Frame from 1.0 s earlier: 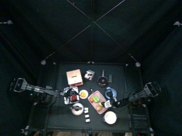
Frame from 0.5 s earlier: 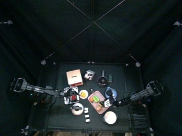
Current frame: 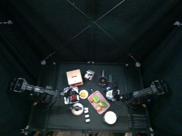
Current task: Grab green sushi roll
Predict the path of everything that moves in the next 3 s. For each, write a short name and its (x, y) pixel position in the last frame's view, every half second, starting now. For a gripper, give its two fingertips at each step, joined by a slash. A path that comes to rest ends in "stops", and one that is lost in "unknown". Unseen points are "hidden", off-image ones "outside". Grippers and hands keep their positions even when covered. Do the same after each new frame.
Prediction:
white slotted spatula: (112, 93) (113, 90) (114, 82) (115, 77) (113, 77) stops
robot's right gripper: (104, 89)/(109, 89) (106, 88)/(112, 86) (107, 81)/(112, 80) (108, 76)/(113, 76) (107, 78)/(112, 77) stops

